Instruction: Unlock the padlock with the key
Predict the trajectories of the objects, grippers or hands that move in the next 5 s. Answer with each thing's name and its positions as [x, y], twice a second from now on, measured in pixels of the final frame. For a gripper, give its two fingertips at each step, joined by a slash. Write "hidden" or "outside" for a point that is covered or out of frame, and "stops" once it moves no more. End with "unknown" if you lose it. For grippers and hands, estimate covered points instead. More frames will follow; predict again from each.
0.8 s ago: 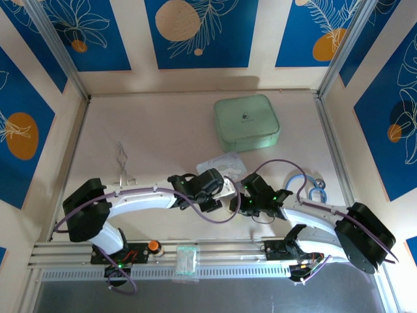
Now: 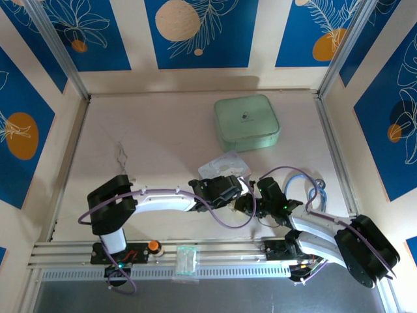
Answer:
light blue tin box: [225, 171] [223, 170] [222, 169] [220, 168] [214, 167] [205, 164] [202, 163] [200, 161] stops
brass padlock with key: [233, 203] [234, 201] [233, 200] hidden hidden hidden [242, 198] [246, 197] stops
robot's left gripper: [222, 183]/[225, 191] [221, 182]/[224, 189] [221, 182]/[225, 189] [221, 183]/[224, 189] [212, 178]/[218, 187] [189, 170]/[203, 186] [175, 166]/[193, 179] [173, 163]/[192, 175] [169, 153]/[192, 163] [128, 144]/[154, 144] [110, 153]/[133, 150]
robot's right gripper: [235, 204]/[237, 205] [235, 201]/[236, 202] [233, 198]/[234, 199] [232, 185]/[233, 186] [231, 189]/[232, 190] [233, 195]/[235, 196] [240, 201]/[244, 203] [245, 203]/[252, 205] [242, 193]/[259, 196] [256, 155]/[280, 154] [270, 149]/[292, 151]

